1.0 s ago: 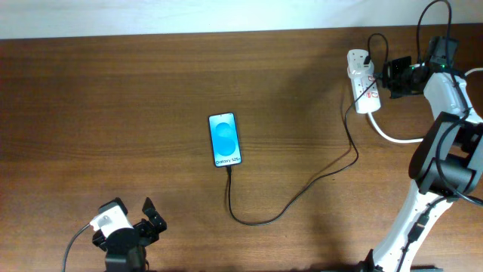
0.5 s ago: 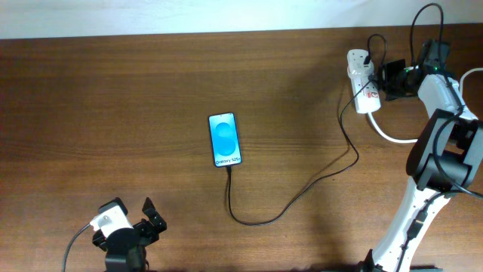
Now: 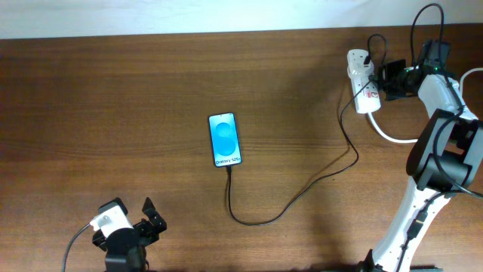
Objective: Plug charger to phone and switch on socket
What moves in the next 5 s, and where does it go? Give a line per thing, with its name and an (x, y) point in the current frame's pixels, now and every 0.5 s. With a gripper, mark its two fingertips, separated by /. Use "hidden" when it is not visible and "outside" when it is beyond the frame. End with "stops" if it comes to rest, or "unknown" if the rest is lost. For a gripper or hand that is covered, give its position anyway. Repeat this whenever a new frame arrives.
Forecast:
robot's right gripper: (369, 77)/(369, 78) (369, 80)/(369, 80) (369, 77)/(369, 77) (368, 78)/(368, 78) (384, 91)/(384, 91) (448, 83)/(449, 84) (381, 177)/(401, 182) (362, 199)/(407, 203) (340, 172)/(382, 158) (341, 159)/(379, 154) (336, 165)/(370, 163)

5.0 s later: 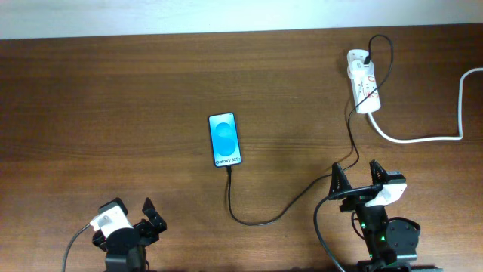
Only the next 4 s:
robot's left gripper: (114, 219)/(149, 201) (114, 219)/(149, 201) (114, 184)/(149, 170) (126, 172)/(167, 171) stops
robot's right gripper: (336, 165)/(370, 163) (336, 165)/(370, 163) (336, 165)/(370, 163) (336, 165)/(370, 163) (336, 165)/(370, 163) (343, 163)/(379, 164) stops

